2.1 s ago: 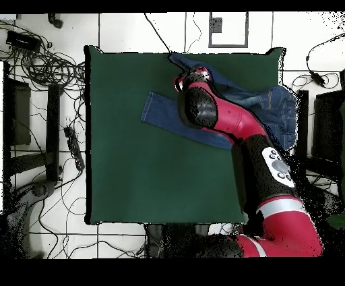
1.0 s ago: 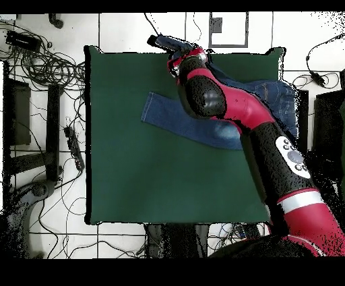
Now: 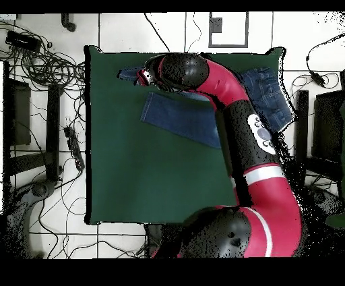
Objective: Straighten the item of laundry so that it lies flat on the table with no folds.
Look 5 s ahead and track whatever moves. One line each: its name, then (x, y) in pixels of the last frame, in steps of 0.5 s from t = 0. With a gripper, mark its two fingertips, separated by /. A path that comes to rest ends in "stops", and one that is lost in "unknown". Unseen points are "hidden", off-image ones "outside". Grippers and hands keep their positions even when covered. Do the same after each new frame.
gripper: (146, 70)/(146, 70) (142, 74)/(142, 74) (147, 87)/(147, 87) (151, 97)/(151, 97) (155, 99)/(155, 99) (154, 102)/(154, 102) (155, 103)/(155, 103) (155, 103)/(156, 102) (151, 105)/(160, 100) (152, 105)/(160, 100) (159, 114)/(167, 109)

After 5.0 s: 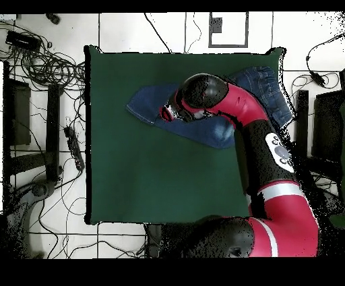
gripper: (161, 117)/(170, 112) (169, 117)/(178, 112) (180, 105)/(189, 100) (179, 104)/(188, 98) (169, 107)/(178, 102) (164, 114)/(171, 108) (161, 115)/(168, 109) (160, 112)/(168, 105) (155, 106)/(163, 99) (146, 94)/(154, 87) (141, 80)/(149, 72)

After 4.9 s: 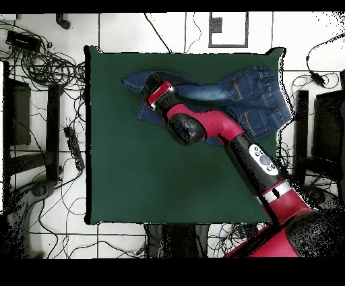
gripper: (143, 85)/(151, 78) (138, 66)/(146, 58) (147, 58)/(155, 50) (160, 58)/(169, 50) (180, 63)/(190, 55) (172, 66)/(181, 59) (172, 68)/(181, 60) (168, 68)/(177, 61) (156, 75)/(164, 68) (156, 80)/(164, 73) (162, 79)/(170, 72)

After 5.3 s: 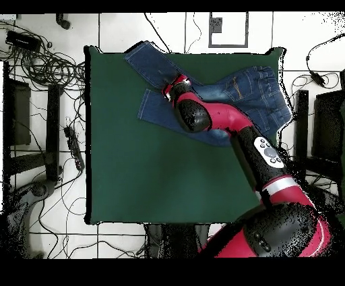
gripper: (164, 79)/(173, 72) (171, 77)/(180, 71) (164, 80)/(173, 73) (151, 81)/(160, 74) (140, 78)/(148, 71) (142, 80)/(149, 73) (164, 74)/(172, 67) (165, 70)/(173, 63) (161, 69)/(170, 62) (156, 66)/(165, 59) (138, 71)/(146, 63)

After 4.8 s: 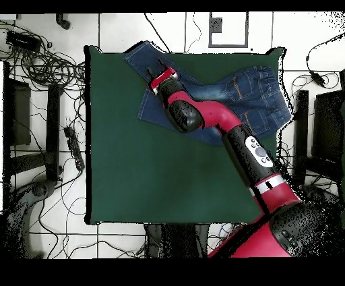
gripper: (147, 68)/(156, 61) (129, 74)/(136, 66) (130, 75)/(136, 68) (133, 74)/(139, 66) (133, 72)/(141, 65) (134, 73)/(142, 66) (141, 73)/(150, 67) (155, 72)/(158, 69) (166, 71)/(166, 71) (167, 71)/(167, 71) (174, 75)/(174, 75)

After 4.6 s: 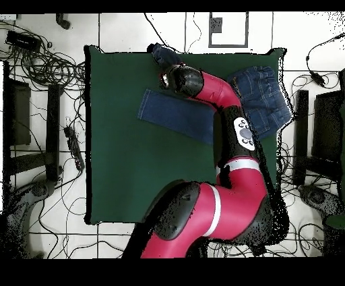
gripper: (169, 73)/(169, 73) (175, 77)/(175, 77) (172, 82)/(172, 82) (168, 86)/(168, 86) (160, 92)/(160, 92) (150, 94)/(150, 94) (145, 94)/(145, 94) (145, 99)/(145, 99) (147, 98)/(147, 98) (145, 95)/(145, 95) (141, 98)/(141, 98)

